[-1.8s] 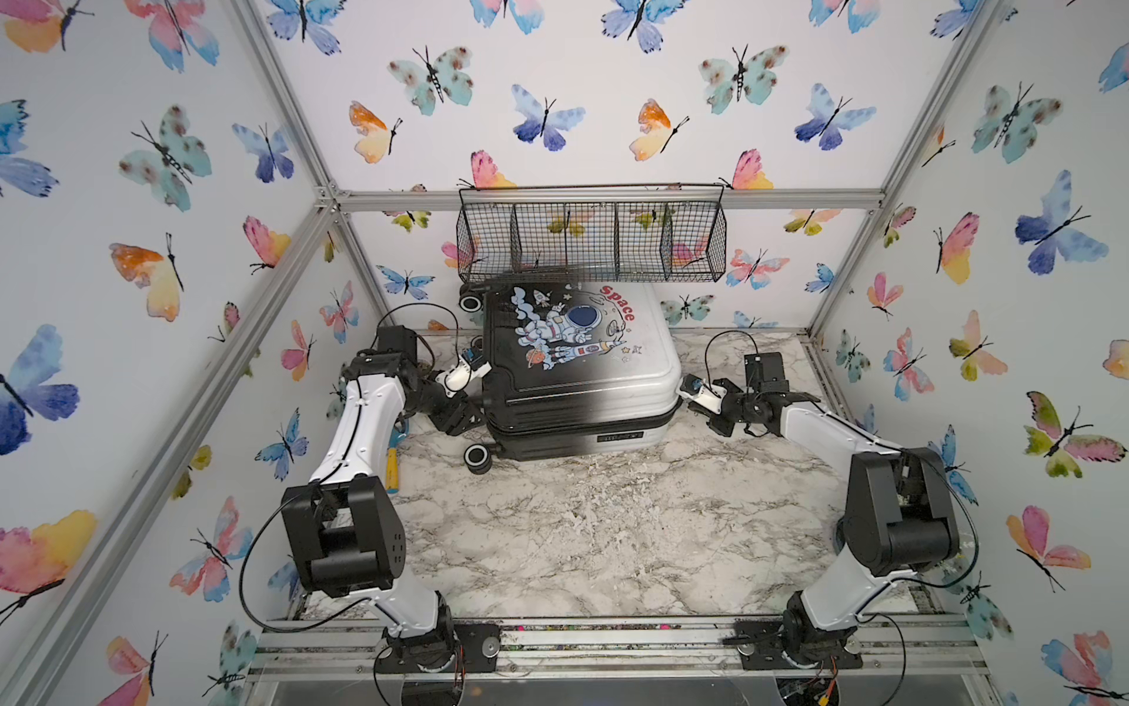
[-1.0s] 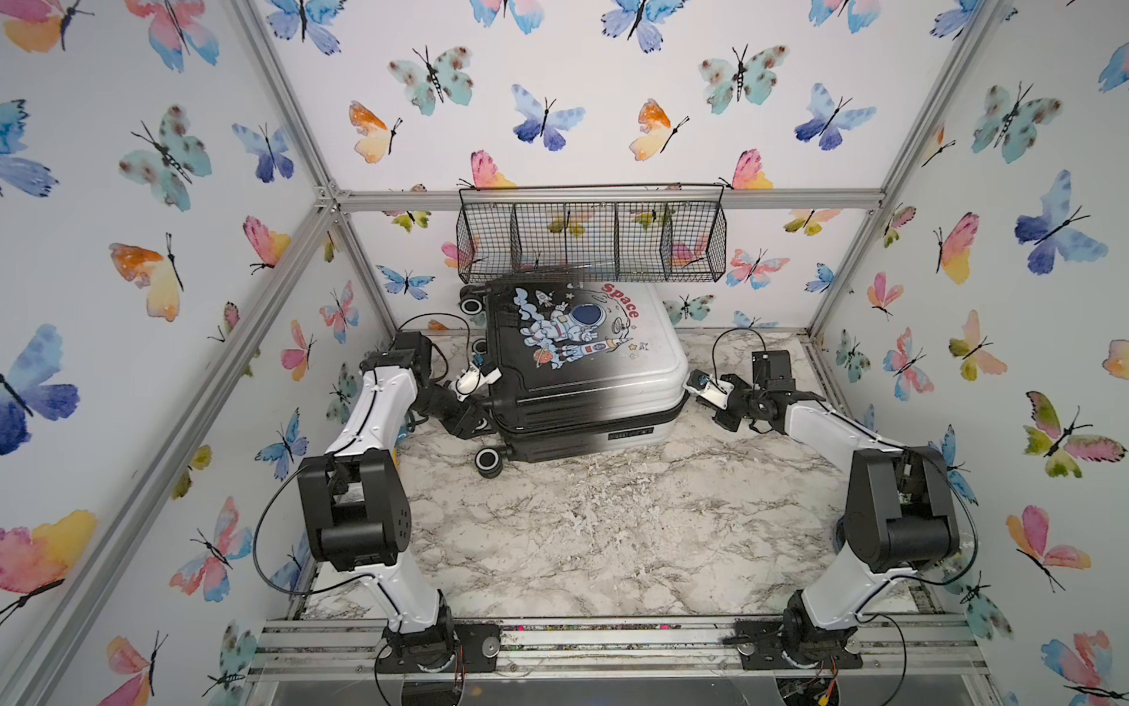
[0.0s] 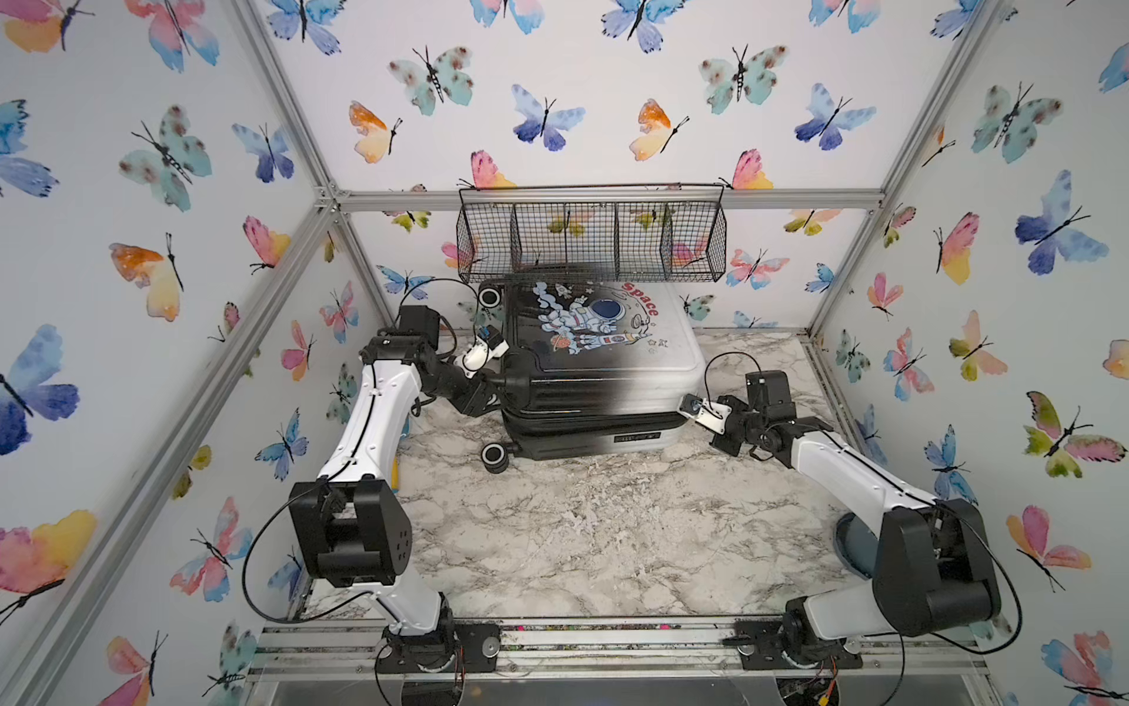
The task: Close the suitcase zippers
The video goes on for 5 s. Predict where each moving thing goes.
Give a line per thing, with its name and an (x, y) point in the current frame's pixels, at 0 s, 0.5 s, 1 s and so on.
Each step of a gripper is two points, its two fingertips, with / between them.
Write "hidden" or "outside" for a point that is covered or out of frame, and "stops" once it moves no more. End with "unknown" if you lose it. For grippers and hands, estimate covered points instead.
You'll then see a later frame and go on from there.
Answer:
astronaut print suitcase: (596, 367) (605, 369) (628, 372) (640, 378) (647, 379) (647, 379) (647, 379) (647, 379) (647, 379) (643, 380) (618, 385)
robot's left gripper: (488, 386)/(504, 401) (497, 405)/(516, 417) (545, 441)/(567, 447) (573, 459)/(597, 465) (584, 467)/(616, 481) (559, 443)/(593, 461) (492, 344)/(530, 363) (491, 331)/(518, 357) (511, 325)/(532, 346) (513, 329)/(528, 344) (484, 358)/(503, 373)
robot's right gripper: (698, 420)/(698, 420) (649, 445)/(649, 445) (587, 473)/(587, 472) (598, 480)/(598, 479) (639, 482)/(639, 482) (619, 520)/(629, 502) (625, 492)/(647, 466) (640, 475)/(664, 451) (646, 468)/(673, 446) (649, 462)/(678, 444) (663, 448)/(694, 436)

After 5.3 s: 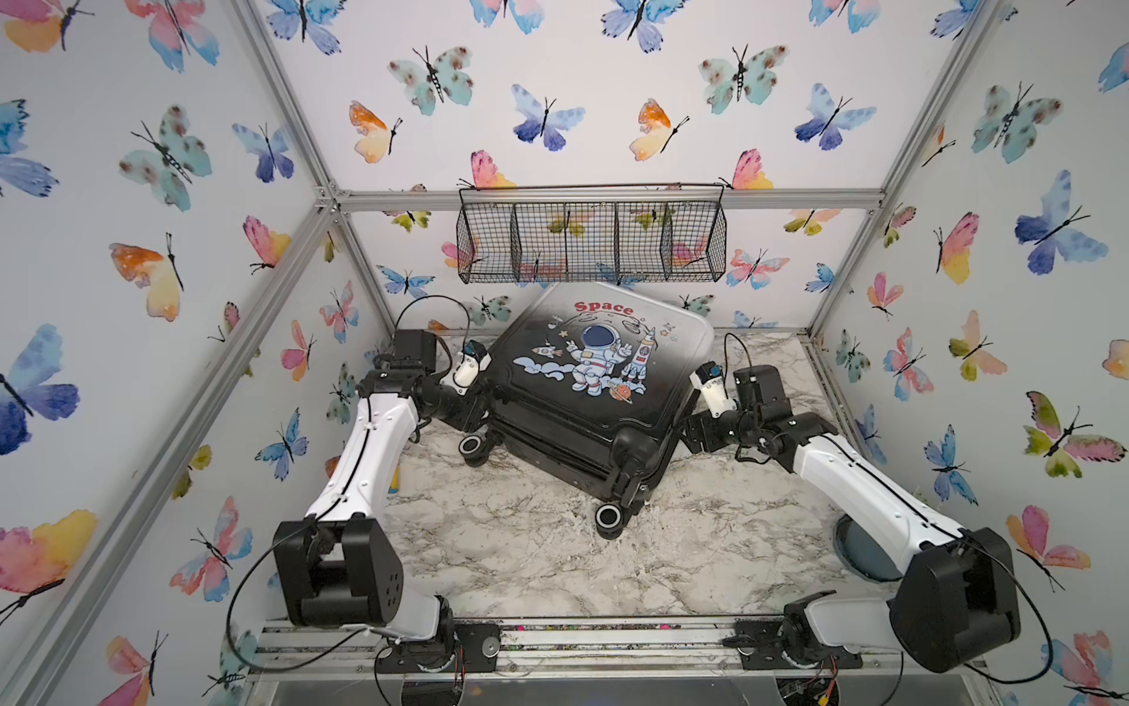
robot's left gripper: (469, 401)/(492, 414) (480, 452)/(509, 456) (486, 447)/(515, 446) (488, 438)/(517, 437) (485, 438)/(515, 437) (484, 441)/(514, 441) (483, 441)/(513, 441) (485, 445)/(515, 445) (485, 440)/(517, 438) (484, 429)/(515, 422) (468, 405)/(501, 394)
robot's right gripper: (673, 428)/(702, 416) (671, 394)/(695, 381) (687, 466)/(706, 443) (668, 475)/(676, 458) (667, 466)/(669, 460) (668, 464)/(669, 459) (670, 462)/(670, 461) (680, 460)/(681, 458) (680, 468)/(681, 467) (680, 471)/(681, 470) (673, 456)/(674, 455)

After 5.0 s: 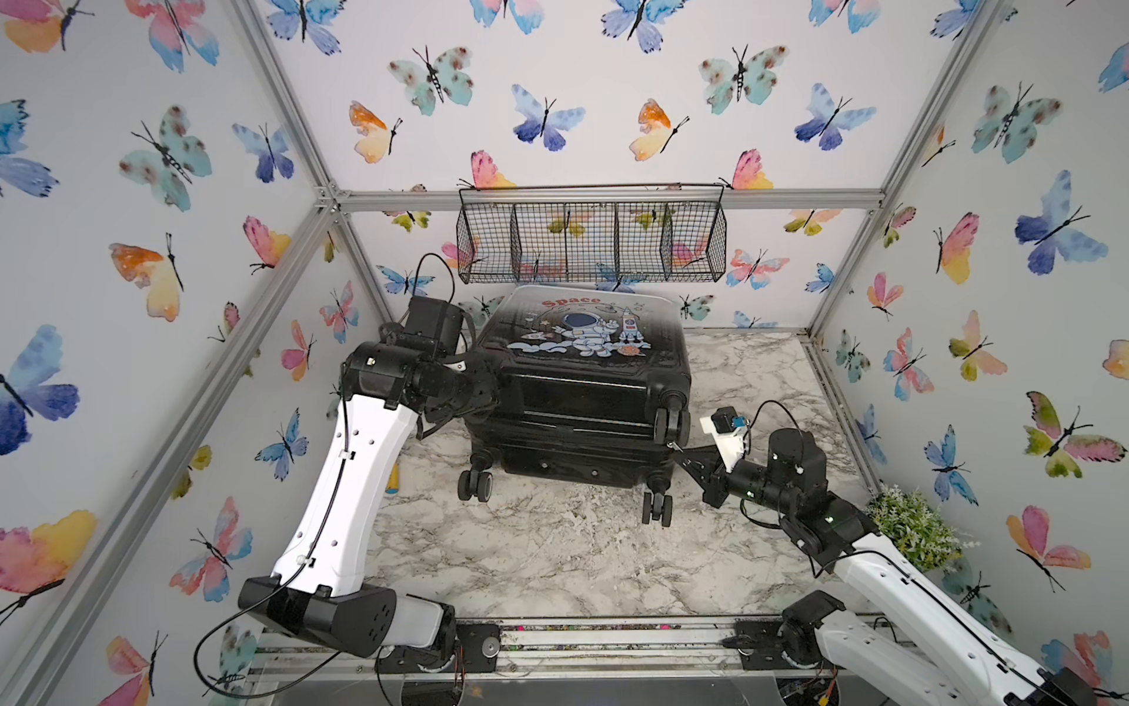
astronaut print suitcase: (579, 390) (579, 390) (589, 396) (584, 400) (560, 395) (575, 392) (602, 389) (620, 387) (626, 387) (633, 389) (642, 395)
robot's left gripper: (468, 405)/(501, 394) (467, 408)/(499, 394) (472, 391)/(501, 373) (463, 392)/(491, 372) (454, 438)/(484, 420) (514, 467)/(543, 449) (548, 445)/(576, 425) (587, 447)/(616, 429) (586, 457)/(614, 439) (591, 479)/(619, 466) (562, 469)/(609, 467)
robot's right gripper: (673, 456)/(674, 455) (670, 457)/(671, 456) (650, 483)/(650, 482) (660, 470)/(661, 469) (667, 435)/(668, 435) (680, 443)/(681, 442) (667, 445)/(667, 444) (599, 471)/(599, 471) (586, 477)/(586, 476) (605, 495)/(606, 495) (607, 500)/(608, 499)

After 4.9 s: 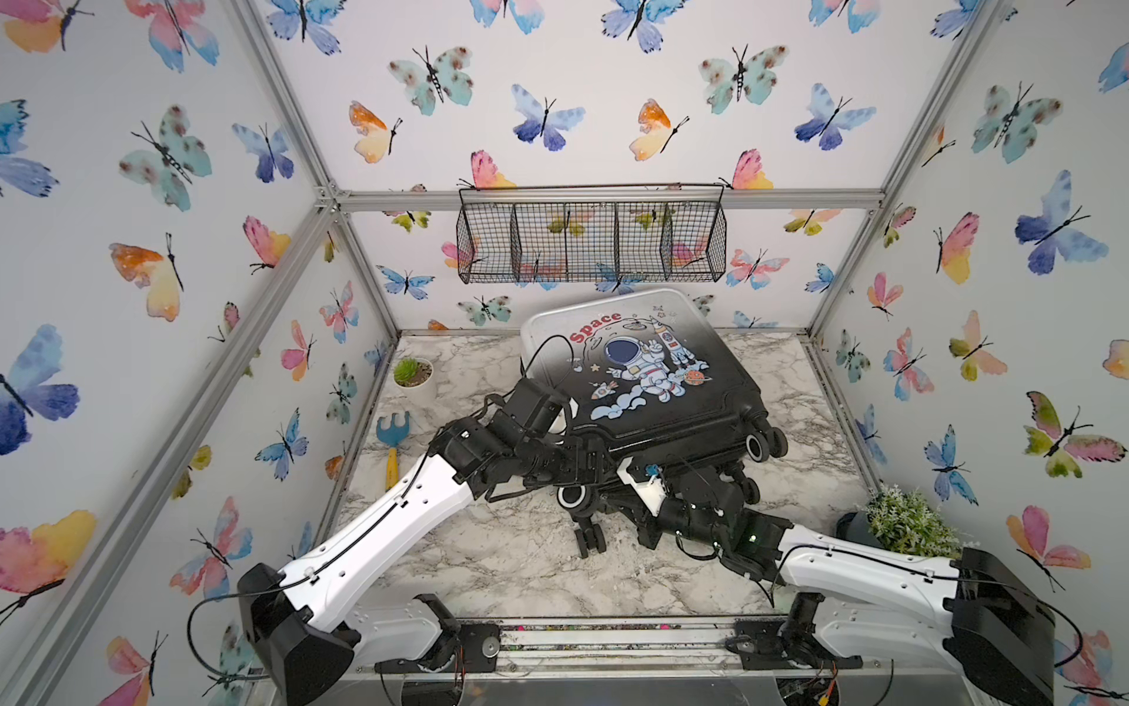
robot's left gripper: (567, 474)/(614, 471) (497, 475)/(542, 477) (541, 486)/(570, 499) (567, 483)/(584, 500) (575, 482)/(584, 494) (585, 484)/(588, 489) (582, 484)/(583, 485) (570, 487)/(571, 489) (569, 490)/(571, 493) (573, 498)/(575, 501) (575, 503)/(577, 506)
robot's right gripper: (607, 500)/(608, 499) (610, 493)/(611, 493) (619, 489)/(619, 488) (630, 486)/(630, 486) (636, 481)/(636, 481) (639, 482)/(639, 481) (640, 480)/(640, 479) (638, 481)/(638, 481) stops

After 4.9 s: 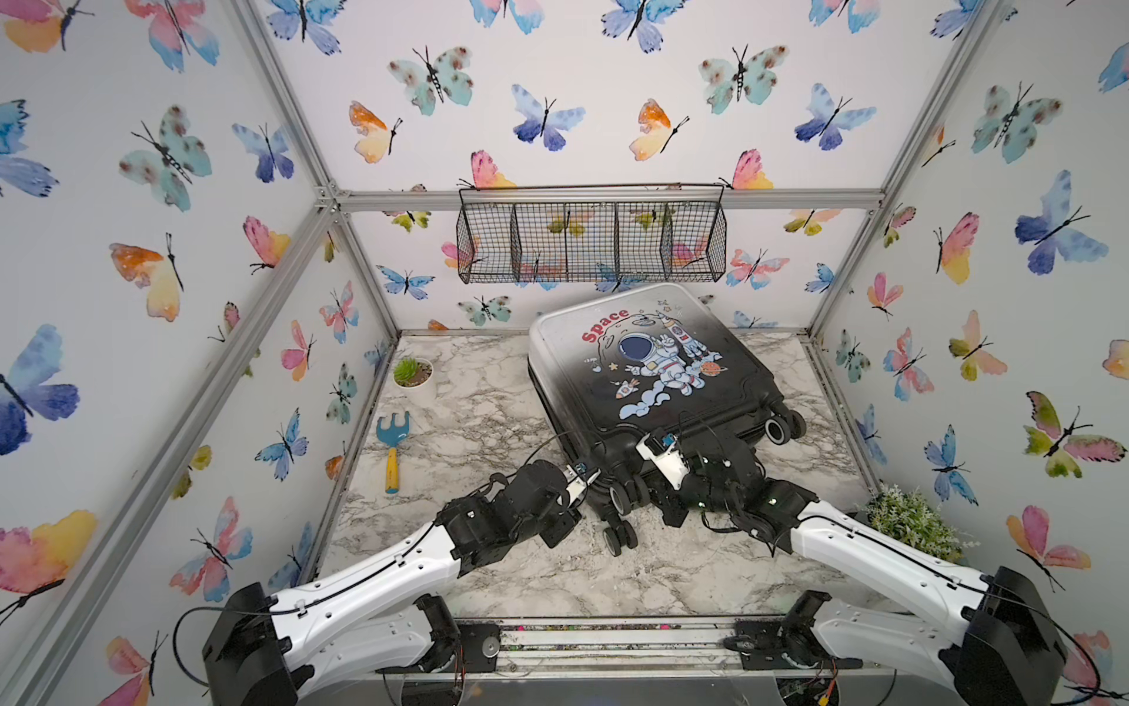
robot's left gripper: (575, 501)/(577, 503) (584, 511)/(597, 530) (565, 493)/(584, 516) (579, 476)/(596, 499) (591, 476)/(603, 490) (593, 471)/(601, 479) (600, 477)/(613, 493) (598, 473)/(609, 486) (608, 478)/(609, 480) (607, 489)/(609, 491) (625, 500)/(627, 501)
robot's right gripper: (632, 488)/(632, 488) (637, 487)/(638, 487) (648, 476)/(648, 476) (651, 472)/(652, 471) (653, 470)/(654, 469) (656, 470)/(656, 470) (656, 472)/(657, 471) (657, 472)/(657, 471) (659, 469)/(659, 469) (658, 472)/(658, 472) (659, 478)/(659, 478)

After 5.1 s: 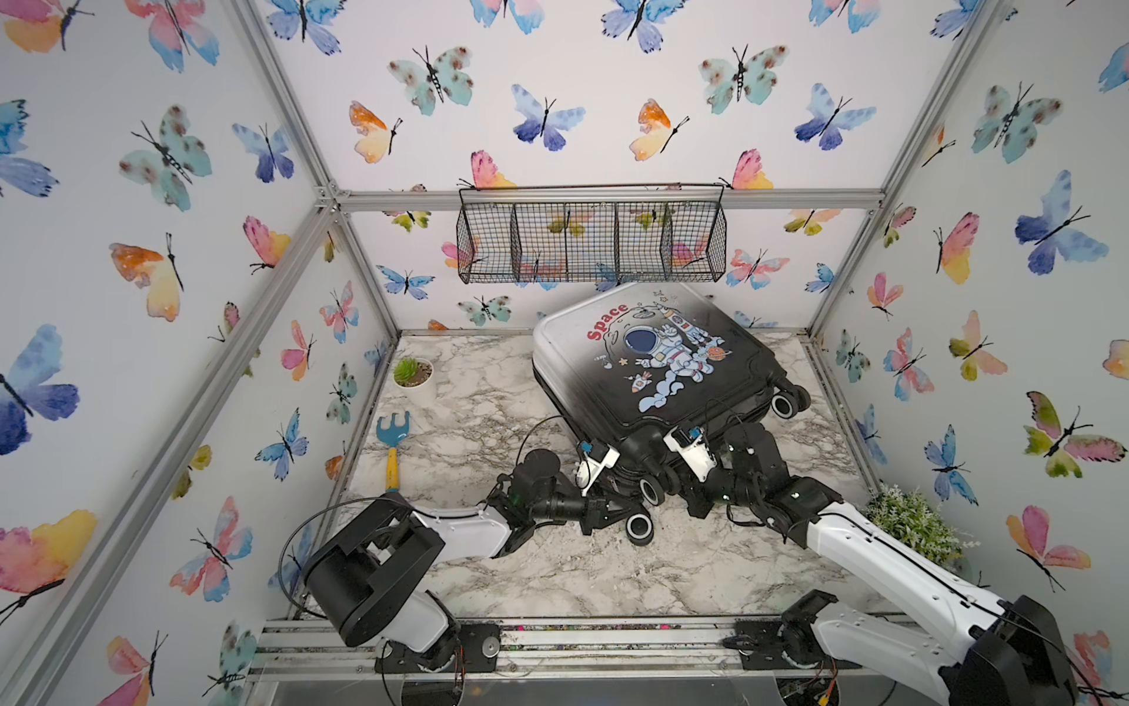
robot's left gripper: (637, 506)/(638, 507) (631, 495)/(635, 501) (589, 494)/(610, 507) (594, 496)/(616, 514) (586, 481)/(606, 493) (592, 476)/(601, 482) (608, 488)/(610, 490) (587, 488)/(605, 505) (594, 477)/(610, 490) (608, 479)/(610, 480) (607, 486)/(610, 489)

